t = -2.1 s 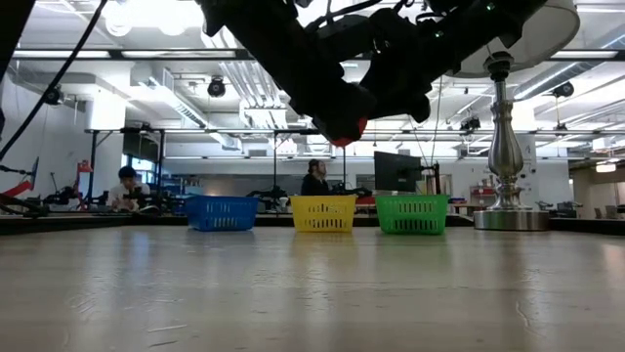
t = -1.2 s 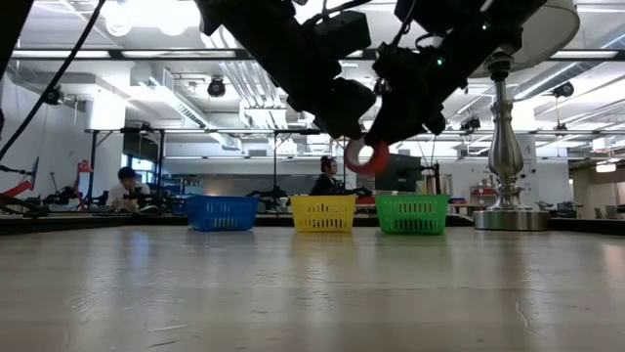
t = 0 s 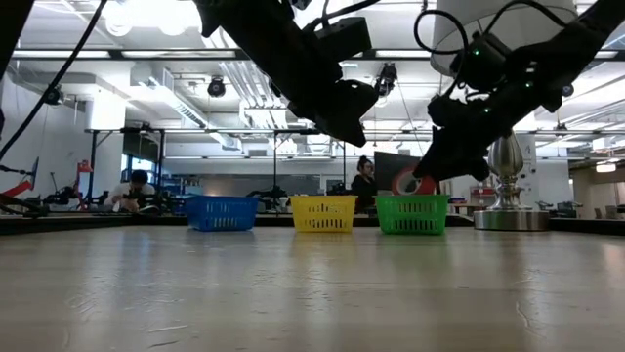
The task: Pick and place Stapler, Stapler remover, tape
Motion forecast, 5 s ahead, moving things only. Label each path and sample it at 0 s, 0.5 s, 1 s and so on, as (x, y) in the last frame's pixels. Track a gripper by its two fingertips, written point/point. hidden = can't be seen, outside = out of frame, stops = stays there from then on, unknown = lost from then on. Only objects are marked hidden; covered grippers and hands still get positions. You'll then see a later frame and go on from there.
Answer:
red tape roll: (413, 187) (422, 193) (424, 198) (424, 202) (420, 203) (417, 203) hidden hidden hidden hidden hidden
robot's left gripper: (345, 131)/(356, 139) (345, 131)/(356, 140) (345, 131)/(356, 140) (345, 131)/(356, 140) (345, 132)/(356, 140) (345, 132)/(356, 140) (345, 131)/(356, 140) (307, 63)/(317, 65) (220, 68)/(222, 62) (176, 54)/(171, 46) (139, 35)/(124, 23)
robot's right gripper: (414, 177)/(419, 183) (416, 180)/(421, 186) (431, 195)/(439, 199) (431, 194)/(435, 196) (419, 180)/(420, 181) (423, 198)/(424, 198) (419, 203)/(423, 204) (437, 166)/(439, 168) (469, 91)/(465, 96) (468, 89)/(465, 93) (487, 68)/(482, 72)

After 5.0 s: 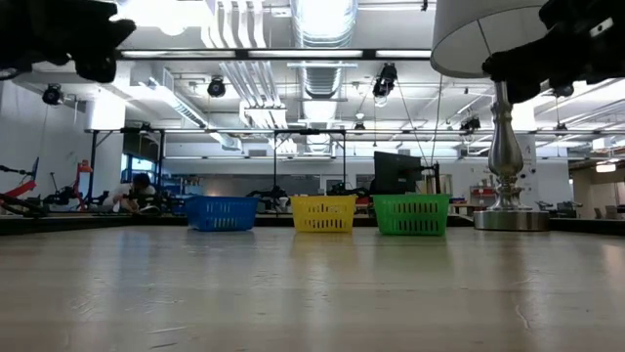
robot's left gripper: (139, 35)/(124, 23) (148, 73)/(136, 67) (163, 96)/(157, 93) (167, 108)/(165, 104) stops
robot's right gripper: (487, 68)/(482, 72) (512, 59)/(506, 62) (498, 92)/(492, 95) (494, 97)/(490, 98) stops

